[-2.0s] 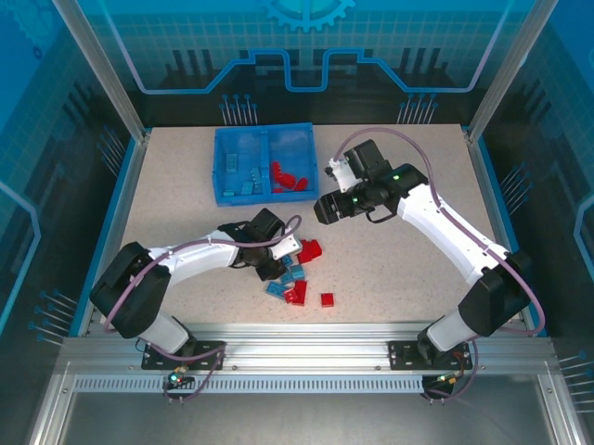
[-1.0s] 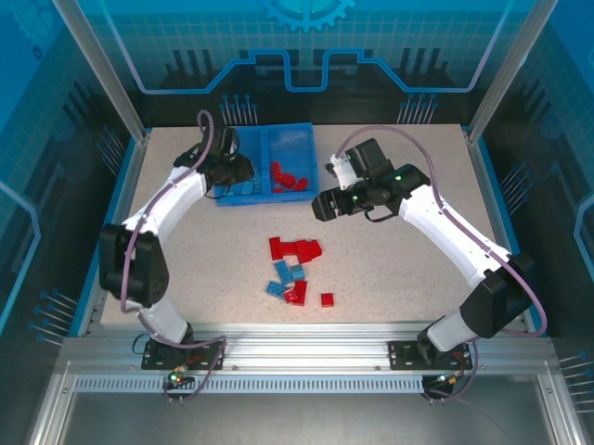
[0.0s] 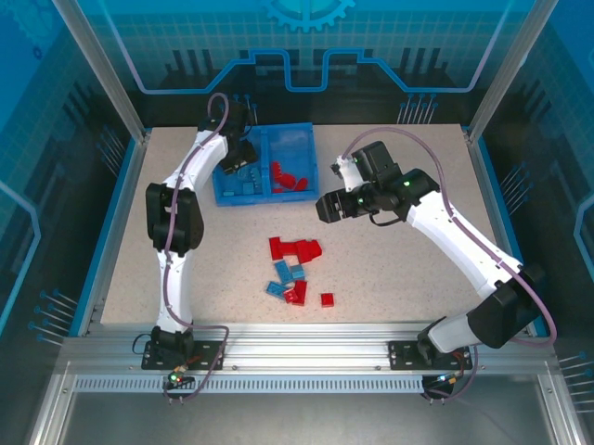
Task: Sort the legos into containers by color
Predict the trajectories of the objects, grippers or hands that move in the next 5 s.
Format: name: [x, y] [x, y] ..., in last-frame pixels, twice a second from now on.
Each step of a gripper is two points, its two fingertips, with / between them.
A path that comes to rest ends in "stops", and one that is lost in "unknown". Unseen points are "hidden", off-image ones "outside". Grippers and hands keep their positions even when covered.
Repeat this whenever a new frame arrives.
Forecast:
small red lego brick: [315, 248] [315, 248] [315, 248] [315, 248] hidden hidden hidden hidden hidden [297, 168] [297, 168]
robot's left gripper: [234, 169]/[249, 162] [227, 145]/[245, 137] [240, 200]/[256, 209] [248, 215]/[269, 237] [248, 216]/[270, 238] [249, 215]/[272, 235] [230, 217]/[257, 208] [229, 232]/[254, 216] [253, 254]/[278, 243] [264, 262]/[283, 255] [272, 268]/[292, 261]
robot's right gripper: [321, 210]/[344, 204] [321, 223]/[344, 216] [310, 249]/[330, 241] [308, 252]/[324, 246] [315, 251]/[324, 247] [295, 200]/[304, 196] [285, 165]/[294, 163] [283, 166]/[296, 163] [303, 173]/[324, 168] [319, 212]/[340, 208] [318, 211]/[340, 207]

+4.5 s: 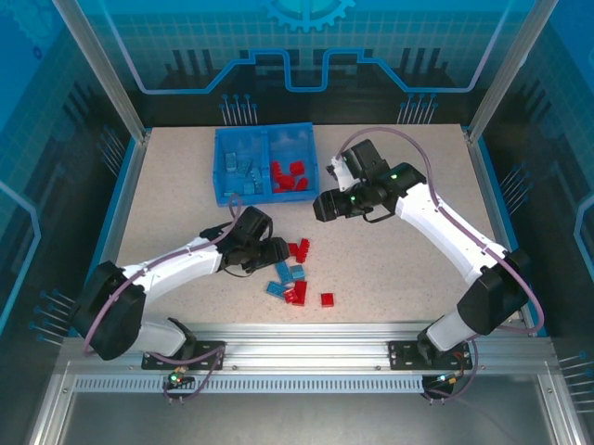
long blue lego brick: [283, 272] [278, 274] [274, 276] [266, 264] [244, 199] [235, 173] stops
long red lego brick: [303, 250] [303, 250] [303, 250] [303, 250] [303, 250] [303, 250] [303, 250] [303, 250] hidden [307, 249] [316, 242]
robot's left gripper: [264, 262]/[284, 255] [272, 268]/[292, 261] [266, 275]/[282, 271] [263, 270]/[273, 268] [239, 194]/[250, 192] [224, 164]/[234, 163] [222, 167]/[237, 167] [217, 149]/[235, 150] [229, 212]/[251, 227] [234, 211]/[257, 231] [234, 213]/[258, 232]
robot's right gripper: [319, 212]/[340, 208] [318, 211]/[340, 207] [318, 211]/[340, 207] [316, 226]/[336, 220] [313, 224]/[333, 218] [316, 217]/[337, 210] [319, 215]/[340, 209] [304, 245]/[325, 237] [295, 253]/[315, 246] [304, 249]/[314, 246] [310, 227]/[317, 225]

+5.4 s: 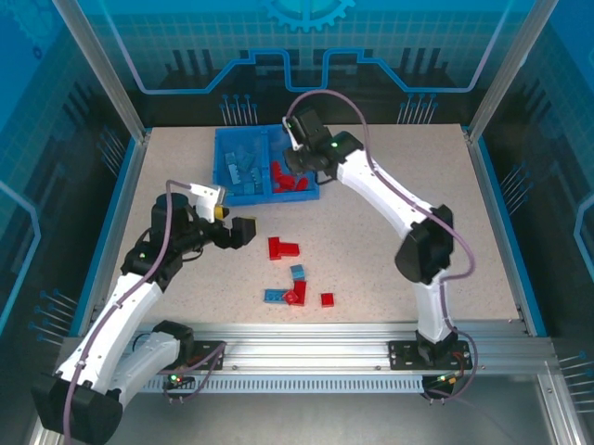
small blue lego brick: [297, 272] [297, 272] [297, 272] [297, 272] [297, 272] [295, 273] hidden hidden hidden [247, 173] [247, 173]
robot's left gripper: [229, 211]/[255, 220] [219, 225]/[246, 218] [243, 254]/[270, 249] [270, 274]/[296, 279] [284, 265]/[312, 269] [284, 275]/[302, 277] [283, 257]/[293, 257] [240, 180]/[251, 178] [235, 167]/[251, 165] [236, 150]/[254, 148] [230, 203]/[248, 218]
robot's right gripper: [293, 160]/[300, 157] [286, 163]/[298, 159] [301, 166]/[316, 161] [323, 207]/[342, 199] [323, 207]/[342, 200] [323, 207]/[343, 200] [322, 216]/[342, 208] [321, 210]/[341, 203] [325, 209]/[346, 202] [323, 216]/[347, 208] [294, 260]/[315, 241]

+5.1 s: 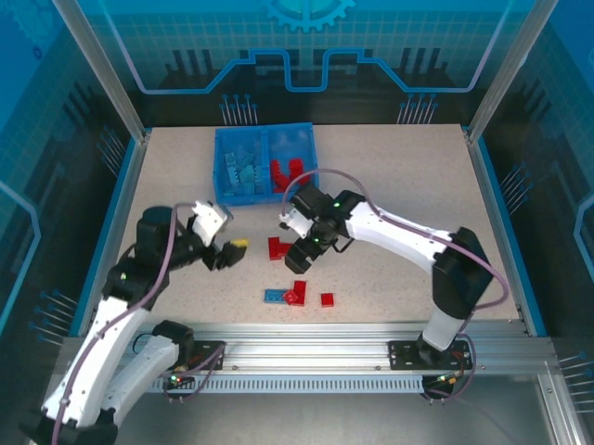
long red lego brick: [289, 248] [289, 248] hidden hidden hidden [287, 172] stops
robot's left gripper: [230, 220]/[247, 240] [237, 250]/[250, 284] [240, 253]/[252, 288] [243, 241]/[258, 269] [240, 231]/[258, 241] [241, 227]/[261, 230] [261, 248]/[284, 253] [268, 278]/[283, 304] [271, 282]/[270, 317] [276, 290]/[272, 316] [273, 292]/[272, 307]
robot's right gripper: [294, 265]/[313, 244] [285, 262]/[296, 240] [287, 257]/[290, 250] [283, 199]/[289, 191] [284, 160]/[292, 157] [278, 150]/[294, 147] [303, 145]/[325, 140] [315, 183]/[338, 177] [317, 186]/[340, 179] stops

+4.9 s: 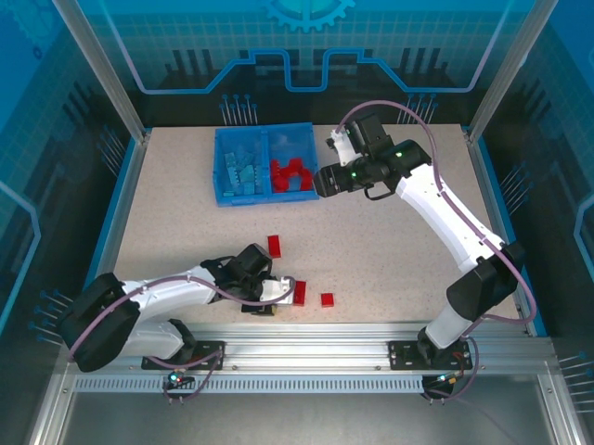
long blue lego brick: hidden hidden [253, 272] [252, 271] [251, 271] [251, 271] [250, 272] [250, 273] [248, 211] [238, 195] [227, 179]
small red lego brick: hidden [293, 276] [305, 263] [342, 232] [355, 223] stops
robot's left gripper: [276, 292]/[274, 308] [270, 275]/[270, 288] [268, 256]/[266, 271] [272, 248]/[273, 270] [237, 249]/[266, 255] [243, 260]/[269, 264] [244, 265]/[261, 270] [247, 266]/[257, 269] [242, 208]/[252, 208] [237, 167]/[248, 167] [234, 167]/[251, 167]
robot's right gripper: [320, 186]/[343, 179] [319, 186]/[343, 179] [320, 186]/[343, 179] [320, 187]/[344, 181] [321, 190]/[345, 183] [320, 193]/[347, 186] [322, 192]/[350, 185] [322, 192]/[350, 185] [322, 192]/[350, 185] [324, 188]/[352, 181] [329, 190]/[359, 183]

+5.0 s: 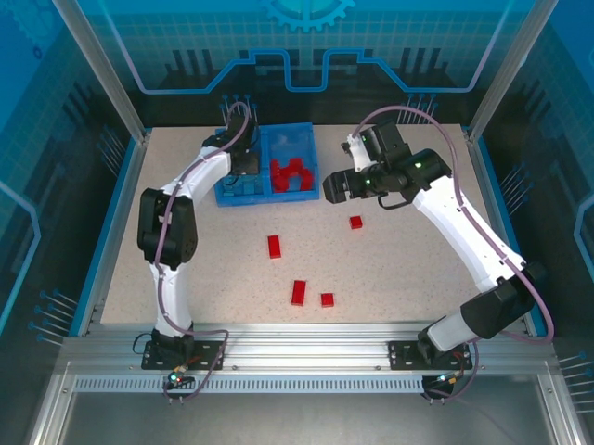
small red lego brick: [355, 222] [355, 222] [355, 222] [356, 221] hidden hidden [294, 174] stops
long red lego brick: [274, 247] [274, 247] [274, 247] [274, 247] [274, 247] [274, 247] [274, 247] [274, 247] [274, 247] hidden [286, 167]
robot's left gripper: [234, 167]/[251, 167] [247, 149]/[269, 155] [274, 196]/[296, 222] [275, 196]/[297, 223] [256, 197]/[287, 207] [238, 216]/[268, 207] [240, 228]/[269, 220] [259, 249]/[287, 244] [267, 251]/[278, 249] [277, 214]/[286, 213] [278, 154]/[288, 153]
robot's right gripper: [330, 190]/[359, 183] [339, 210]/[367, 205] [347, 224]/[367, 221] [352, 223]/[360, 222] [313, 165]/[322, 163] [285, 172]/[295, 171] [280, 163]/[295, 162] [311, 169]/[336, 168] [324, 206]/[349, 205] stops

